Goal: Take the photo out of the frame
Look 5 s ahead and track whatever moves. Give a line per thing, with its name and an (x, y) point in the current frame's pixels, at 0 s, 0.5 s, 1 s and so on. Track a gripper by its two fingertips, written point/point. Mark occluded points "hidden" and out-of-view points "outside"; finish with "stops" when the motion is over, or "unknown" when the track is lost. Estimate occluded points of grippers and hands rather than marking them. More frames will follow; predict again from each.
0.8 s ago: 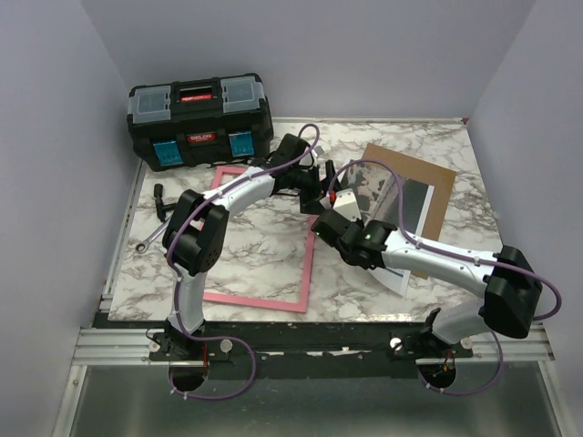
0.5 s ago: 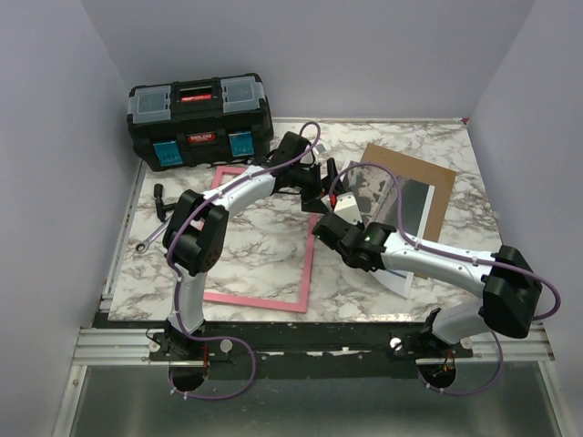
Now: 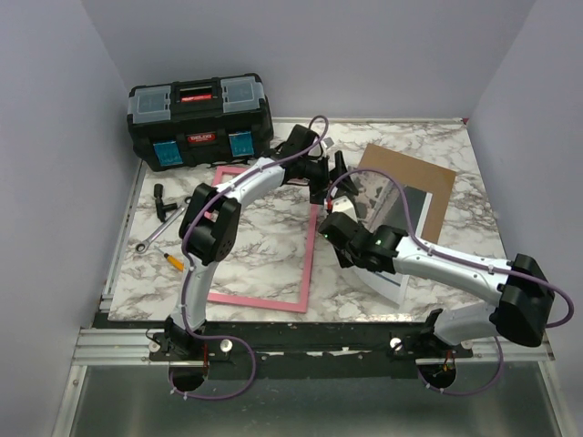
white-bordered photo print: (378, 231) (370, 238) (330, 215) (290, 195) (300, 171) (376, 149) (413, 170) (419, 198) (409, 207) (404, 209) (402, 209)
robot's left gripper: (337, 204)/(356, 192) (336, 200)/(355, 189) (318, 181)/(339, 171) (256, 127)/(282, 119) (243, 114)/(268, 104) (258, 158)/(281, 150) (264, 163)/(285, 157) (265, 163)/(286, 157) (267, 165)/(286, 159) (261, 174)/(282, 173) (237, 191)/(262, 199)
robot's right gripper: (344, 253)/(344, 253) (336, 246)/(336, 246) (325, 223)/(325, 223) (345, 177)/(345, 177) (343, 166)/(343, 166) (425, 125)/(425, 125) (427, 150)/(427, 150) (371, 225)/(371, 225) (358, 236)/(373, 223) (356, 212)/(391, 208) (381, 211)/(412, 217)

